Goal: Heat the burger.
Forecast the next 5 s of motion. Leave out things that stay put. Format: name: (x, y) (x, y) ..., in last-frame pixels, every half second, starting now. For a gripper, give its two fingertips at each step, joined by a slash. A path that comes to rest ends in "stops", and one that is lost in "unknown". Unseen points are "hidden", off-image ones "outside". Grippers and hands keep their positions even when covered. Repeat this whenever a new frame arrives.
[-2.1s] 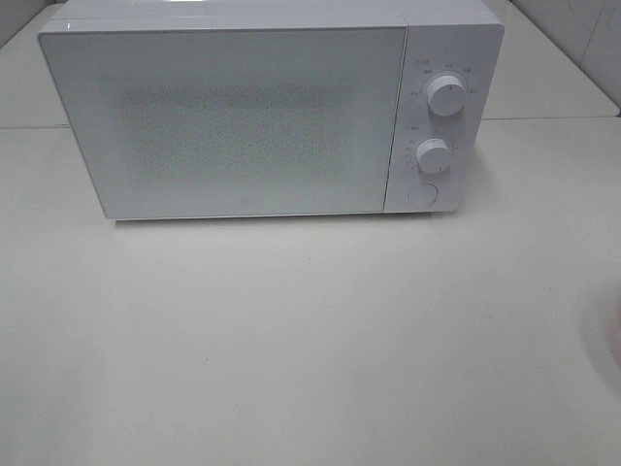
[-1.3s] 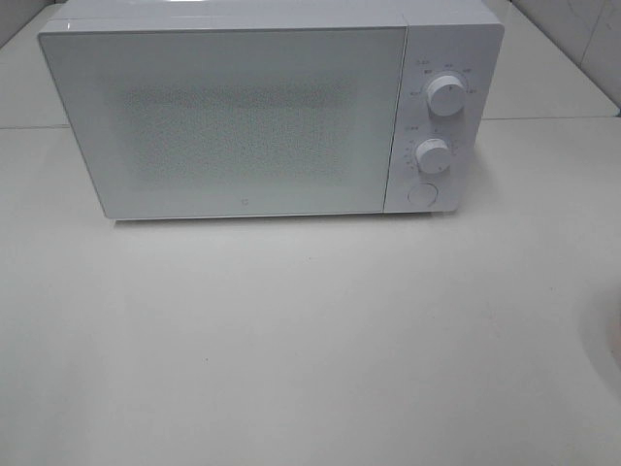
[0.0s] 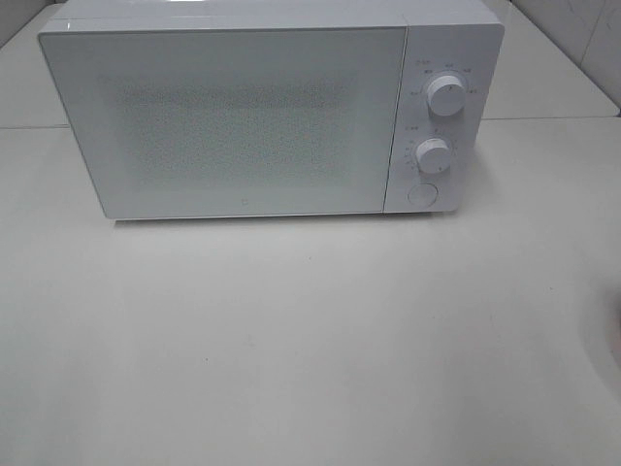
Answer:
right gripper: outside (617, 122)/(619, 116) (564, 128)/(569, 120) (508, 141)/(514, 133) (449, 185)/(456, 178) (448, 209)/(454, 206) (470, 206)/(472, 213) (467, 221)/(469, 228) (452, 207)/(454, 214) (432, 199)/(434, 206) (425, 194)/(427, 200)

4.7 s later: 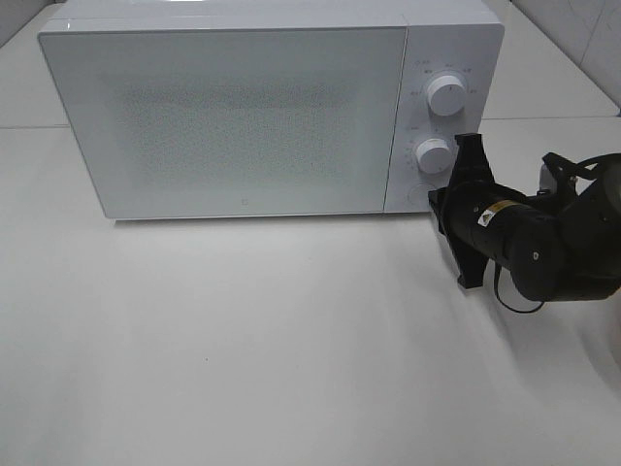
white microwave door: (233, 123) (233, 123) (233, 123) (232, 136) (202, 185) (170, 213) (151, 225) stops
right gripper: (430, 193)/(432, 200) (423, 194)/(424, 201) (417, 190)/(419, 197) (414, 189)/(416, 196) (414, 189)/(416, 196) (415, 194)/(417, 201) (417, 198)/(420, 205) (437, 214)/(441, 216) (502, 257)/(508, 248) (603, 306)/(614, 292) (607, 318)/(618, 300)

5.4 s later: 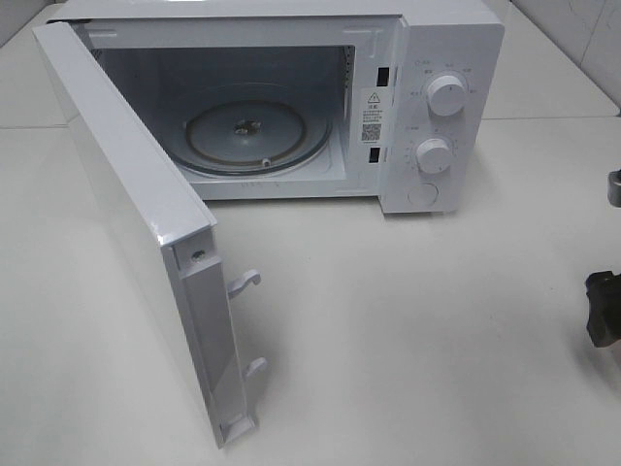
pink plate: hidden hidden hidden hidden hidden hidden (619, 264) (619, 248) (619, 243) (592, 247) (555, 248)
right gripper: (611, 328)/(619, 306) (599, 339)/(619, 310) (586, 345)/(619, 313) (608, 334)/(619, 313) (619, 325)/(619, 312) (619, 312)/(619, 302) (619, 289)/(619, 279) (619, 270)/(619, 260) (619, 270)/(619, 260) (604, 277)/(605, 268) (582, 280)/(585, 271)

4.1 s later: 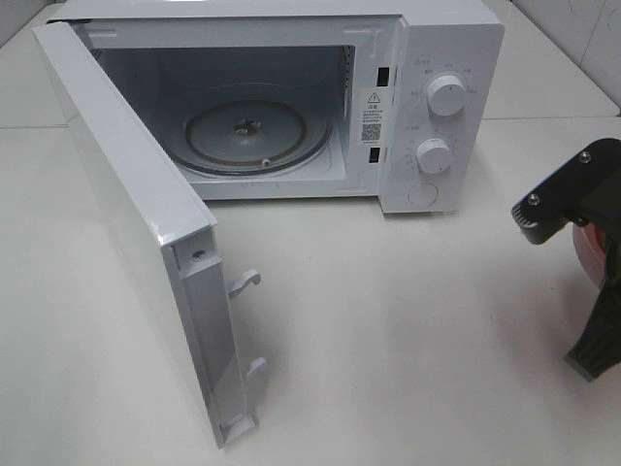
pink plate: (619, 247) (584, 248) (548, 249) (506, 242) (439, 237) (377, 231) (342, 217) (306, 203) (280, 185) (262, 167) (251, 158)
burger: hidden hidden hidden (483, 202) (408, 206) (341, 207) (312, 194) (282, 181) (259, 167) (242, 153) (231, 144)
right gripper: (619, 275)/(619, 265) (600, 278)/(601, 268) (578, 281)/(581, 271) (553, 278)/(557, 268) (494, 298)/(493, 290) (440, 308)/(436, 301) (404, 276)/(402, 269) (368, 245)/(368, 236) (340, 216)/(340, 207) (318, 192)/(318, 184) (304, 180)/(304, 172)

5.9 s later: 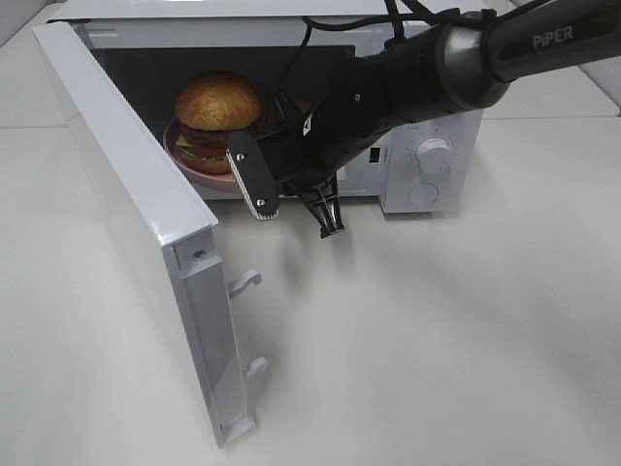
pink plate: (238, 139) (250, 124) stops
burger: (218, 122) (226, 106) stops
right gripper: (278, 153)/(278, 146) (274, 145)/(272, 136) (278, 157)/(271, 118) (309, 192)/(300, 129) (340, 225)/(329, 138) (432, 234)/(431, 161) (544, 247)/(550, 191) (611, 254)/(619, 210) outside outside outside

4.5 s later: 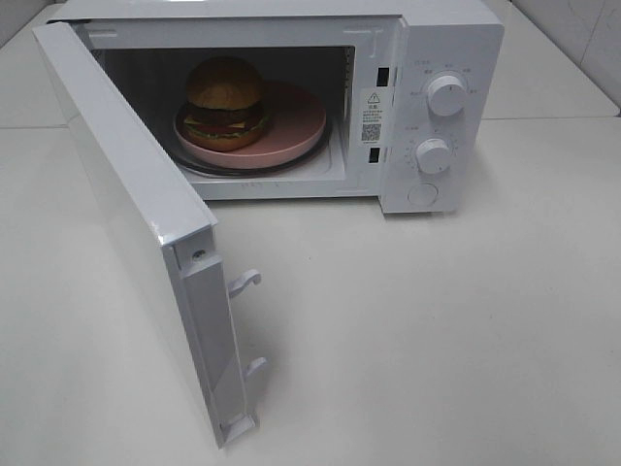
white microwave door: (151, 225) (151, 225) (151, 225) (151, 225) (151, 225) (151, 225) (151, 225) (151, 225) (151, 225) (157, 222) (165, 218)

